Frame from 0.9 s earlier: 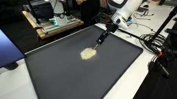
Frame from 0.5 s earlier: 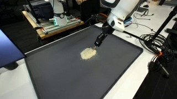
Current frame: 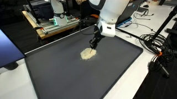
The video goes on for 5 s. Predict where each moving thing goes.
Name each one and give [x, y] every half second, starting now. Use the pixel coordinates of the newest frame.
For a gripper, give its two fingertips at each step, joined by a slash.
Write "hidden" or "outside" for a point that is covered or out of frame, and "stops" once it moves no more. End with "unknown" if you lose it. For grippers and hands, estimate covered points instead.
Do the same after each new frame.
thin wooden stick: [92, 50] [89, 52] [87, 54] [86, 54] [86, 52] [85, 51] [83, 48] [83, 46] [83, 46] [82, 46] [83, 40]
gripper: [91, 48]/[92, 47] [89, 51]/[90, 50] [85, 53]/[86, 52] [84, 52]/[85, 51] [83, 52]/[84, 51] [82, 50]/[83, 49] [80, 47]/[81, 46] [80, 45]/[81, 44] [80, 45]/[81, 44] [79, 44]/[80, 43] [80, 37]/[81, 37]

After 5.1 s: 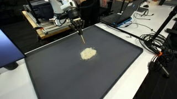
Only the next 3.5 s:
thin wooden stick: [83, 38] [85, 37] [87, 36] [85, 33] [85, 28] [94, 23] stops
gripper: [80, 35]/[82, 35] [86, 31]/[87, 31] [88, 32]/[89, 32] [84, 31]/[85, 31] [83, 24]/[84, 24] [93, 20]/[94, 20] [95, 16]/[95, 16] [93, 21]/[94, 21]

